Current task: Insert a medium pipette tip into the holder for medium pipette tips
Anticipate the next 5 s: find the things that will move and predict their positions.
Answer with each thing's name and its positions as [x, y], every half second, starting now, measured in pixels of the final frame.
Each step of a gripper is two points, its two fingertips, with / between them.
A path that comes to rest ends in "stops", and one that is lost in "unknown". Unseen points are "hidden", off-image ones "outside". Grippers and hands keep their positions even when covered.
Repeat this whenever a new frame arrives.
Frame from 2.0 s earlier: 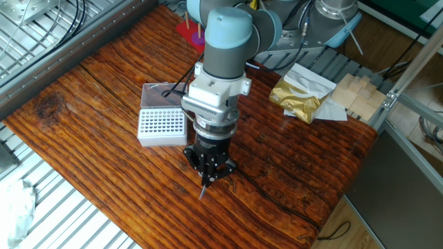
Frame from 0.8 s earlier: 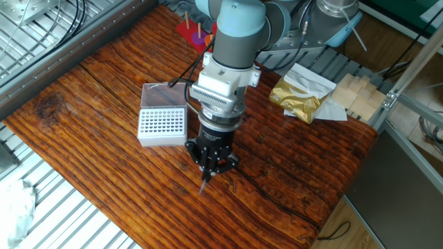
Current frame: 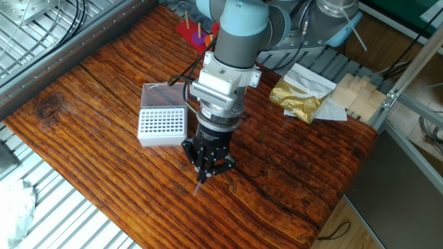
translucent pipette tip: [199, 186] [199, 190] [201, 194] [204, 196] [205, 197] [197, 192] [193, 191] [192, 190] [191, 189] stops
gripper: [202, 179]/[202, 179] [202, 182]/[202, 182] [204, 187]/[204, 186] [207, 188]/[207, 187] [209, 189]/[208, 189] [200, 185]/[199, 185] [197, 185]/[197, 184] [197, 183]/[196, 183] [195, 182]/[194, 182] stops

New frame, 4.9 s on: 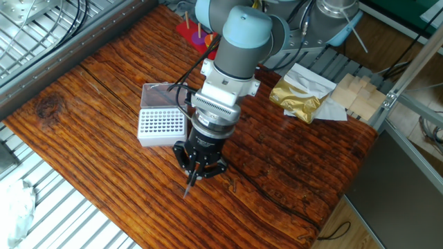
translucent pipette tip: [188, 189] [187, 190] [190, 177] [194, 164] [196, 147] [198, 136] [201, 132] [203, 129] [205, 127] [207, 130] [208, 132]
gripper: [192, 181]/[192, 181] [191, 182]/[190, 182] [193, 175]/[192, 175] [198, 156]/[197, 156] [201, 136]/[201, 136] [202, 125]/[202, 125] [199, 116]/[199, 116] [203, 116]/[203, 116] [210, 119]/[210, 119] [211, 121]/[211, 121] [213, 124]/[212, 124]

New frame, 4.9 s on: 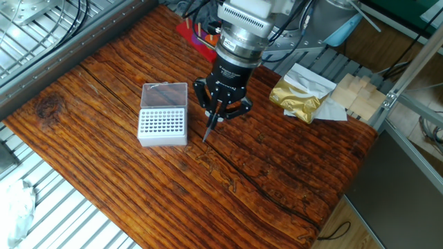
translucent pipette tip: [208, 132] [209, 133] [211, 133] [218, 128] [233, 120] [244, 118] [256, 116] [264, 113] [261, 113] [256, 114] [253, 114]
gripper: [212, 123]/[212, 123] [213, 125]/[213, 125] [214, 125]/[214, 125] [221, 121]/[220, 121] [234, 113]/[234, 113] [248, 110]/[247, 110] [260, 106]/[260, 106] [268, 102]/[268, 102] [263, 104]/[263, 104] [259, 105]/[259, 105] [256, 106]/[256, 106]

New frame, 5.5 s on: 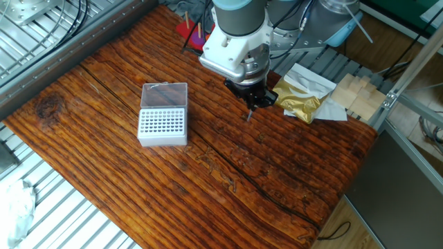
translucent pipette tip: [250, 115] [251, 113] [251, 111] [251, 108] [248, 104] [244, 99] [244, 102] [243, 105] [241, 110] [237, 118] [233, 124]
gripper: [254, 105]/[254, 105] [255, 105]/[254, 105] [256, 103]/[256, 103] [254, 99]/[254, 98] [251, 94]/[251, 94] [248, 91]/[248, 91] [248, 90]/[247, 90] [247, 96]/[247, 96] [246, 102]/[246, 101] [242, 111]/[242, 110] [238, 116]/[237, 116]

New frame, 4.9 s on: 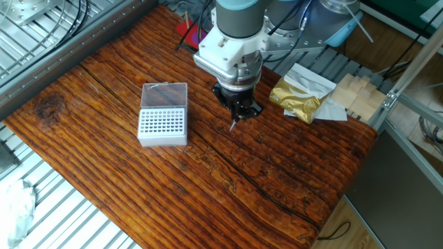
translucent pipette tip: [233, 124] [232, 125] [230, 125] [222, 123] [214, 123] [205, 125] [202, 127] [202, 129] [200, 135] [196, 140] [193, 141]
gripper: [238, 116]/[238, 116] [237, 117]/[236, 117] [233, 116]/[233, 116] [228, 112]/[227, 112] [217, 113]/[217, 113] [207, 115]/[207, 114] [204, 116]/[204, 116] [205, 119]/[204, 119] [204, 126]/[203, 126] [199, 131]/[199, 131] [197, 131]/[196, 131]

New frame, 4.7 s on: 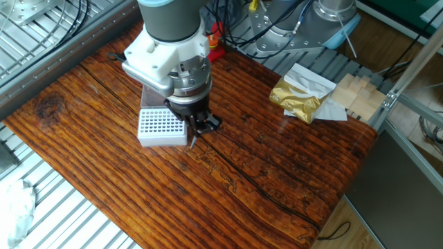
translucent pipette tip: [194, 141] [191, 141] [182, 138] [167, 131] [163, 122] [165, 108] [169, 105] [168, 104] [165, 103] [160, 104] [158, 105]
gripper: [198, 132]/[198, 132] [194, 130]/[194, 130] [182, 127]/[182, 126] [168, 121]/[168, 120] [163, 110]/[163, 110] [168, 96]/[167, 96] [169, 96]/[169, 96] [169, 93]/[169, 93] [162, 96]/[162, 96] [158, 97]/[158, 97] [157, 98]/[157, 98]

